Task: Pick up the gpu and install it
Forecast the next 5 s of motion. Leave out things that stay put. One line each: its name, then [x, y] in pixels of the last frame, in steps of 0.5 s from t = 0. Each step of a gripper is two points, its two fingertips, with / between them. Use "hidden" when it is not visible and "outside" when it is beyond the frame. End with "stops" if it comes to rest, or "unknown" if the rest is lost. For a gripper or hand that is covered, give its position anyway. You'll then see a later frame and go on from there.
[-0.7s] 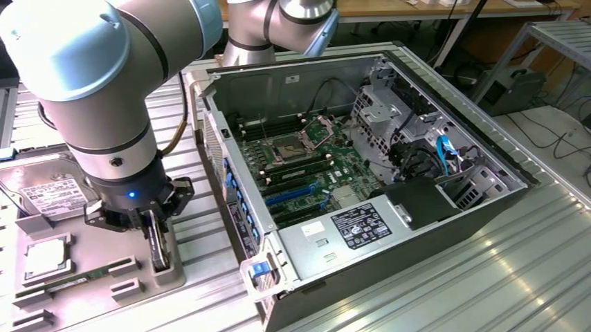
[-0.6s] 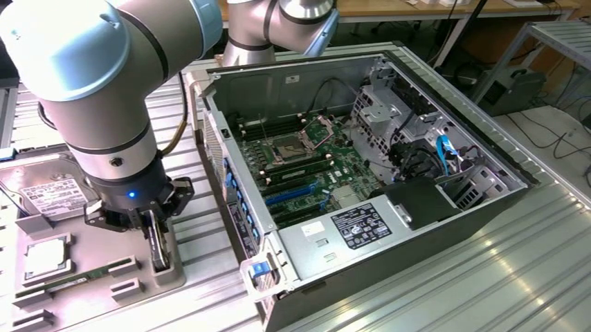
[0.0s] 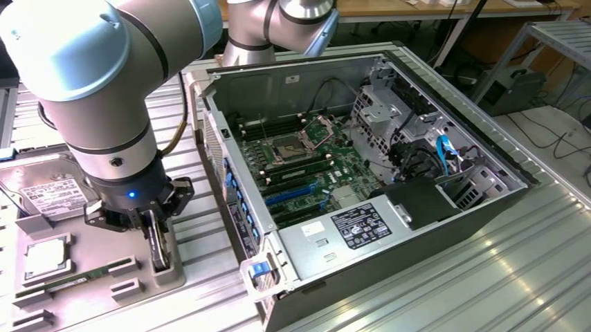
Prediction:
graphics card: [154, 233] [154, 233] [154, 231] [152, 229] [151, 227] [150, 224] [148, 221] [146, 217] [144, 213] [142, 208] [140, 204]
gripper: [161, 230]/[148, 234] [161, 230]/[148, 234] [161, 229]/[148, 233] [160, 227]/[147, 231] [159, 224]/[146, 229] [157, 220]/[144, 224] [156, 218]/[143, 222] [155, 214]/[141, 219] [153, 209]/[139, 213] [151, 204]/[136, 208] [149, 199]/[134, 203]

